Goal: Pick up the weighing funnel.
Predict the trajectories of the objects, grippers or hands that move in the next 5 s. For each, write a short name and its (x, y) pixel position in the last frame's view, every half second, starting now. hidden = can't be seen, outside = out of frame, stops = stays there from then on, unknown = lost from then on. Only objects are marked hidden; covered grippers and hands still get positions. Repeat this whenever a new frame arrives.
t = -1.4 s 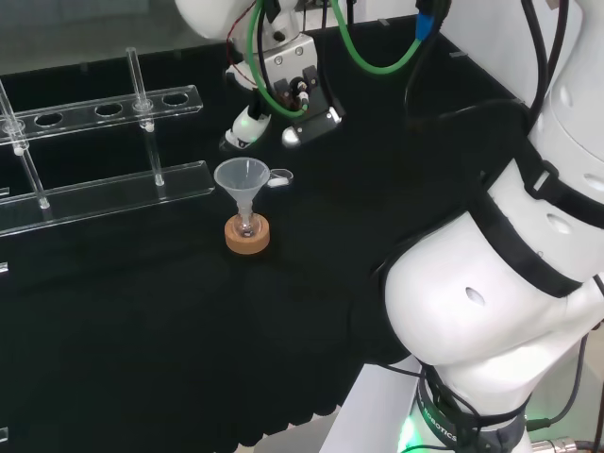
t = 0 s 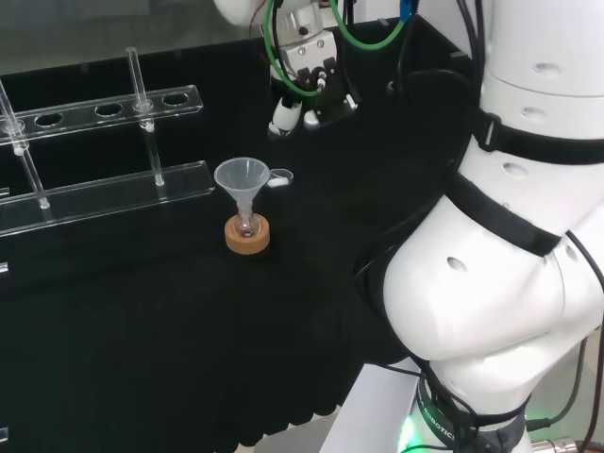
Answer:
clear glass weighing funnel: (269, 178) (269, 178) (269, 178) (269, 178) (269, 178) (269, 178) (269, 178) (269, 178) (270, 178) (274, 165) (282, 144)
robot's hand: (287, 116) (296, 154) (288, 169) (285, 174) (287, 177) (284, 182) (282, 183) (282, 183) (287, 183) (289, 163) (298, 143)

